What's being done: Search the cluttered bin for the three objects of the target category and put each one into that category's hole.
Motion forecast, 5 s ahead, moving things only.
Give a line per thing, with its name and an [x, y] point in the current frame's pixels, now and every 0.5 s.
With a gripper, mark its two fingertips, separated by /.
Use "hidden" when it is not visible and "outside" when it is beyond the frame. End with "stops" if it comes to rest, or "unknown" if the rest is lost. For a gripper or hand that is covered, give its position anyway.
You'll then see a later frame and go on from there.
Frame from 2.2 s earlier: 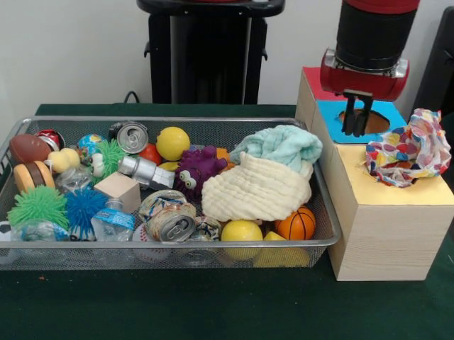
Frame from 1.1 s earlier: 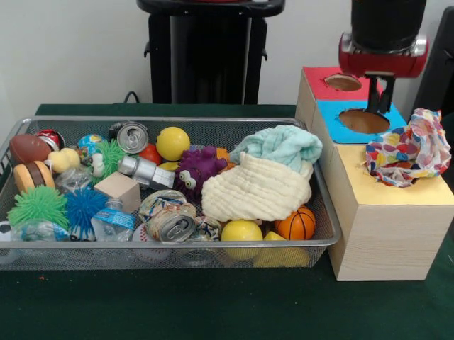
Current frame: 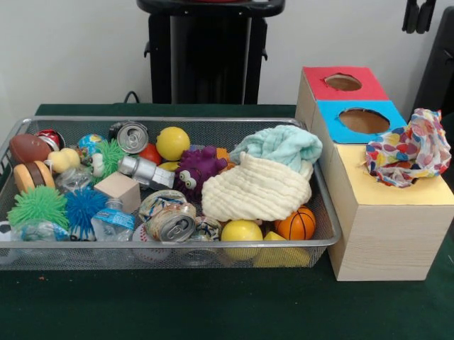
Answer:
crumpled polka-dot paper: [410, 152] [410, 152] [410, 152] [410, 152] [410, 152] [409, 153] [409, 157] stops
gripper: [410, 33]/[410, 33] [416, 65]/[416, 65] [412, 89]/[412, 89] [403, 118]/[403, 118] [396, 141]/[396, 141] [391, 155]/[391, 155] [391, 182]/[391, 182] [379, 210]/[379, 210] [375, 224]/[375, 224] [375, 224]/[375, 224] [371, 201]/[371, 201]

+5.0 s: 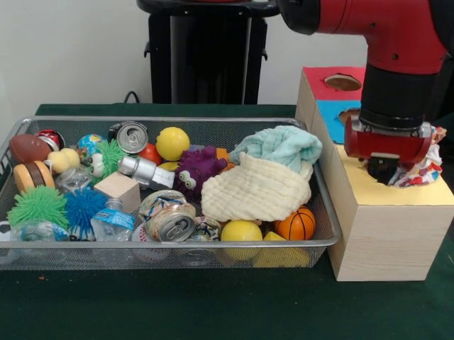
crumpled polka-dot paper: [409, 160] [407, 157] [406, 155] [406, 155] [406, 155] [406, 155] [406, 157] [406, 158] [407, 161] [406, 166] [403, 172]
gripper: [371, 201]/[371, 201] [380, 158]/[380, 158] [395, 123]/[395, 123] [410, 102]/[410, 102] [432, 96]/[432, 96] [425, 110]/[425, 110] [408, 130]/[408, 130] [393, 149]/[393, 149] [388, 165]/[388, 165] [391, 184]/[391, 184] [387, 214]/[387, 214]

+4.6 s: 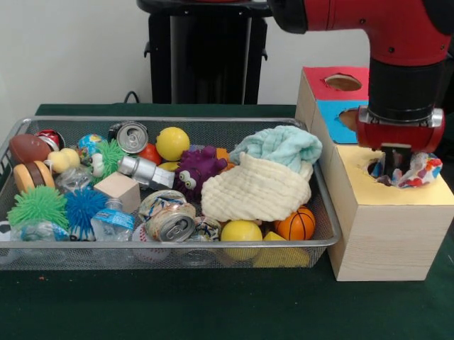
crumpled polka-dot paper: [406, 167] [403, 174] [403, 171] [402, 159] stops
gripper: [388, 196]/[388, 196] [388, 216]/[388, 216] [386, 209]/[386, 209] [383, 134]/[383, 134] [381, 81]/[381, 81] [388, 72]/[388, 72] [397, 79]/[397, 79] [400, 96]/[400, 96] [401, 119]/[401, 119] [404, 133]/[404, 133] [403, 139]/[403, 139]

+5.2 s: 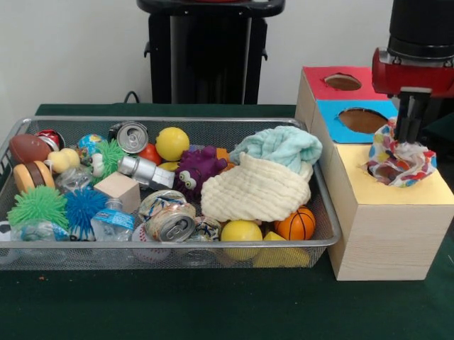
crumpled polka-dot paper: [400, 157] [400, 162] [394, 169] [393, 176] [392, 180] [393, 169] [392, 163] stops
gripper: [402, 142]/[402, 142] [395, 168]/[395, 168] [386, 185]/[386, 185] [378, 204]/[378, 204] [380, 208]/[380, 208] [381, 174]/[381, 174] [405, 95]/[405, 95] [416, 76]/[416, 76] [408, 96]/[408, 96] [398, 121]/[398, 121] [394, 135]/[394, 135]

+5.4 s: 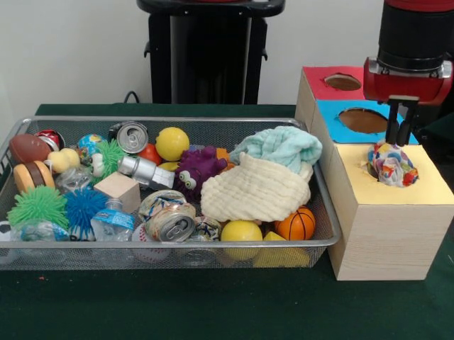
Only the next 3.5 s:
crumpled polka-dot paper: [392, 166] [392, 170] [392, 179] [392, 194] hidden hidden [389, 188] [388, 186]
gripper: [391, 144]/[391, 144] [386, 156]/[386, 156] [388, 162]/[388, 162] [375, 193]/[375, 193] [375, 211]/[375, 211] [372, 208]/[372, 208] [387, 144]/[387, 144] [401, 76]/[401, 76]

